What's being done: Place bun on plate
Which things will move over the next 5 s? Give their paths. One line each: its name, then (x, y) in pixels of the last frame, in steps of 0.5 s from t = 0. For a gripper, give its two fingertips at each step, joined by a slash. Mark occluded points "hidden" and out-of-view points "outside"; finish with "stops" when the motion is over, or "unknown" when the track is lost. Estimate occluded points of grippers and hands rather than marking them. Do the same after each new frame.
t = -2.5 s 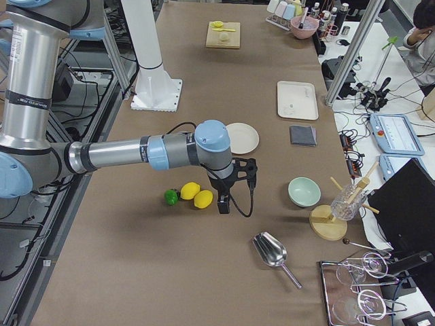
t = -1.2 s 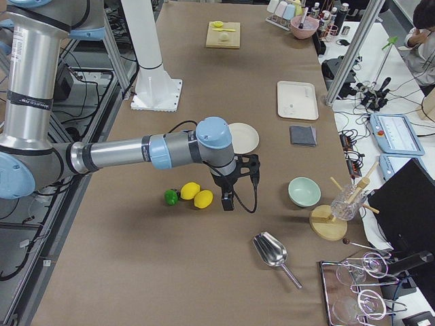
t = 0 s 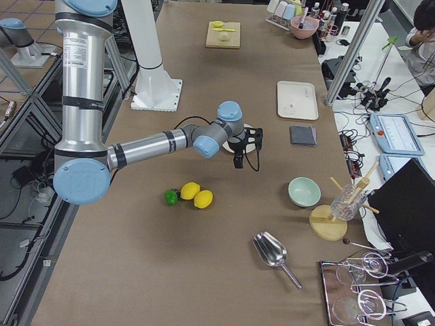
round cream plate: (240, 139) (240, 139) (242, 129) (244, 119) (246, 109) (241, 100) (234, 92) stops
left gripper: (239, 168)/(239, 166) (233, 162)/(233, 158) (233, 150)/(233, 147) (233, 139)/(234, 136) (233, 127)/(234, 124) (227, 114)/(229, 111) (220, 100)/(222, 98) (228, 100)/(229, 98) (243, 107)/(241, 105) (255, 115)/(252, 113) (260, 129)/(257, 127)
right gripper: outside outside outside outside outside outside outside outside outside (235, 27)/(235, 24) (229, 35)/(229, 31)

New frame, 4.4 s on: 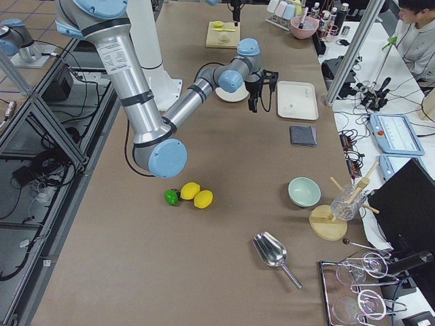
small pale bun: (224, 37) (224, 37) (224, 37) (224, 38) (231, 44) (238, 50) (235, 65) (232, 78) (231, 84) (230, 90) (230, 90)
left gripper: (254, 113)/(251, 110) (259, 126)/(256, 124) (263, 139)/(261, 137) (263, 139)/(261, 137) (261, 144)/(259, 142) (259, 149)/(257, 147) (256, 161)/(254, 158) (252, 171)/(251, 168) (251, 174)/(250, 171) (250, 176)/(249, 174) (240, 195)/(240, 192)
right gripper: (236, 26)/(236, 22) (231, 34)/(231, 29) (226, 41)/(226, 36) (226, 41)/(226, 37) (234, 47)/(234, 43) (242, 53)/(241, 49) (239, 68)/(238, 63) (236, 80)/(236, 76) (235, 83)/(234, 79) (234, 85)/(233, 81) outside

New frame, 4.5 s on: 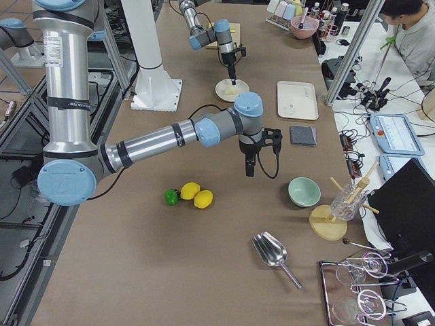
left gripper: (250, 177)/(249, 174) (240, 197)/(239, 194) (229, 217)/(229, 213) (218, 237)/(218, 233) (216, 239)/(216, 236) (214, 241)/(214, 237) stops

